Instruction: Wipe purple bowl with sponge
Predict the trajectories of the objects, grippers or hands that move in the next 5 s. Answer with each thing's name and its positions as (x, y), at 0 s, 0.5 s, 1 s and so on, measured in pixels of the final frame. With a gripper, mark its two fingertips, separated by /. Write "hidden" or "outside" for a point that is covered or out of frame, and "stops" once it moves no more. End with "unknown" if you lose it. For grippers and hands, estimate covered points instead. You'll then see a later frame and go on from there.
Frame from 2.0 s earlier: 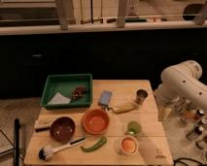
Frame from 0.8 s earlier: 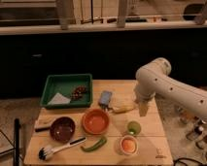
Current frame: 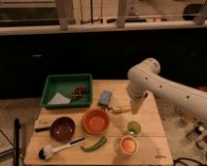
robot's right gripper: (134, 113)/(127, 92) (129, 112)/(122, 91) (123, 111)/(117, 91) (119, 111)/(113, 91) (116, 109)/(110, 91) (114, 108)/(109, 90) (113, 107)/(108, 89) (114, 106)/(109, 88) (115, 105)/(111, 88) stops

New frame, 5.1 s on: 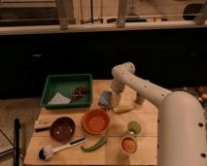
blue sponge: (105, 99) (105, 99) (105, 99) (105, 99) (105, 99) (105, 98) (105, 97) (102, 98) (100, 98) (97, 99) (95, 99)
robot's right gripper: (115, 105)/(111, 89) (115, 105)/(107, 89) (113, 106)/(103, 91) (111, 105)/(101, 93) (107, 102)/(103, 97) (106, 99)/(106, 98) (107, 96)/(106, 95) (108, 93)/(107, 92) (108, 92)/(107, 91) (106, 91)/(105, 90) (103, 91)/(102, 90)

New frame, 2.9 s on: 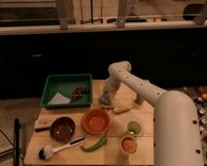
blue sponge: (105, 97) (103, 97) (100, 98) (98, 99) (95, 99) (93, 100) (90, 100) (88, 101) (85, 102) (82, 102) (80, 103)
robot's right gripper: (107, 97)/(106, 96) (108, 93)/(107, 92) (108, 92)/(107, 91) (106, 91)/(105, 90) (104, 91)/(103, 90) (102, 90)/(101, 89) (98, 90)/(97, 89) (94, 91)/(93, 90) (90, 92)/(89, 92) (84, 96)/(83, 95) (78, 100)/(77, 99)

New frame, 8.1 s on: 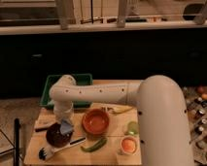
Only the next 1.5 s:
blue sponge: (66, 127) (61, 124) (55, 127) (51, 132)
robot's right gripper: (63, 125)/(61, 125) (58, 123)/(56, 123) (49, 126)/(48, 126) (44, 138)/(42, 138)

